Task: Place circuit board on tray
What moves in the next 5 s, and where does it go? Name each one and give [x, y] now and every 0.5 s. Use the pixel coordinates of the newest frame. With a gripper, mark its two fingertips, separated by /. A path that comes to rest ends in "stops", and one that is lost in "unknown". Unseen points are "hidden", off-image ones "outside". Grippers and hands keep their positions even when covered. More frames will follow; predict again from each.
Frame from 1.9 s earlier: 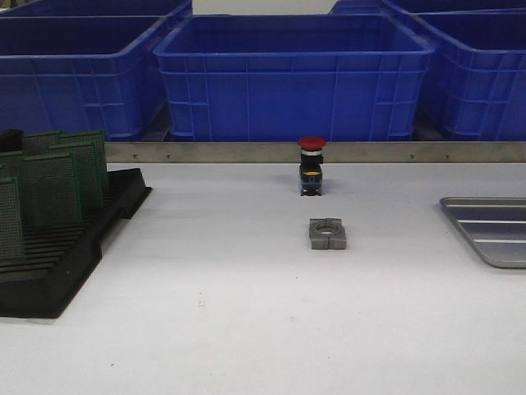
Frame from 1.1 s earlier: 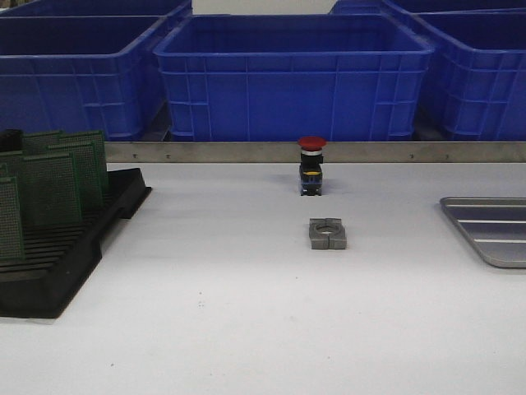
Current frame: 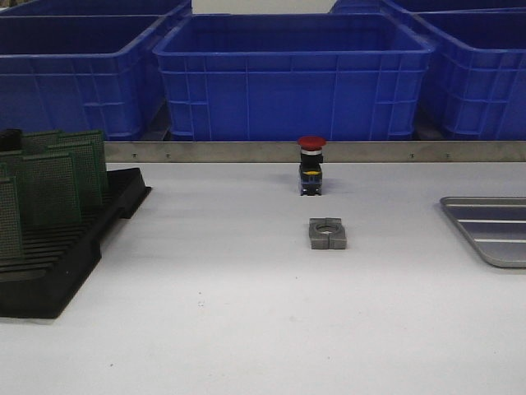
green circuit board: [7, 219] [7, 219] [26, 198] [59, 162] [92, 127] [208, 138] [259, 144] stops
robot's left gripper: outside [1, 165]/outside [21, 214]/[3, 235] [6, 222]/[5, 223] [103, 133]/[103, 133] [223, 127]/[222, 127] [282, 141]/[282, 141] stops
robot's right gripper: outside outside outside outside outside outside outside outside [492, 98]/outside [291, 153]/[320, 130] [257, 184]/[261, 182]

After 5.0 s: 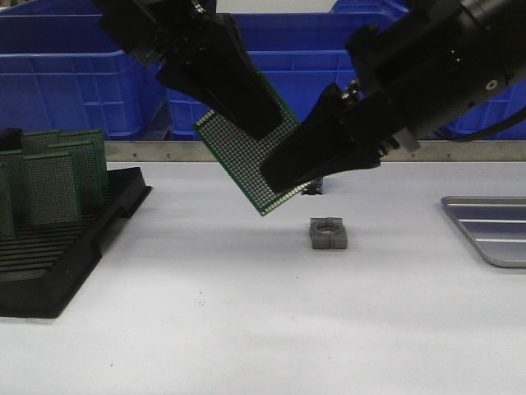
green circuit board: [262, 143] [359, 157] [455, 170] [493, 196] [491, 231] stops
green circuit board: [51, 190] [51, 190] [51, 190] [51, 190] [51, 190] [51, 190] [51, 190] [51, 190] [75, 162] [125, 131] [239, 100]
robot's left gripper: [283, 140]/[283, 140] [287, 129]/[284, 144] [265, 110]/[269, 127] [265, 109]/[269, 126] [249, 109]/[252, 127] [104, 119]/[92, 147] [69, 153]/[56, 181] [76, 180]/[65, 205] [66, 197]/[65, 199] [144, 131]/[144, 131] [265, 89]/[265, 89]
robot's right gripper: [257, 184]/[261, 182] [262, 180]/[263, 180] [437, 164]/[438, 165] [506, 227]/[508, 228] [510, 205]/outside [516, 166]/outside [515, 168]/outside [515, 168]/outside [514, 168]/outside [473, 116]/[507, 111] [344, 128]/[360, 108]

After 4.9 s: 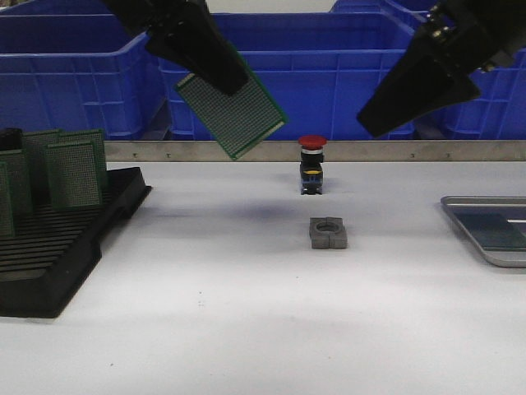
green circuit board: [231, 103] [271, 89] [278, 84] [297, 82] [399, 128] [520, 187] [511, 207] [505, 219] stops
robot's left gripper: [246, 96]/[246, 97] [301, 76]/[301, 76] [300, 76]/[300, 77] [302, 49]/[306, 54] [280, 31]/[286, 37] [280, 30]/[286, 36] [275, 29]/[281, 35] [193, 37]/[193, 37] outside outside outside
robot's right gripper: [368, 127]/[385, 108] [292, 134]/[315, 119] [295, 136]/[297, 135] [296, 133]/[297, 133] [423, 167]/[423, 167] outside outside outside outside outside outside

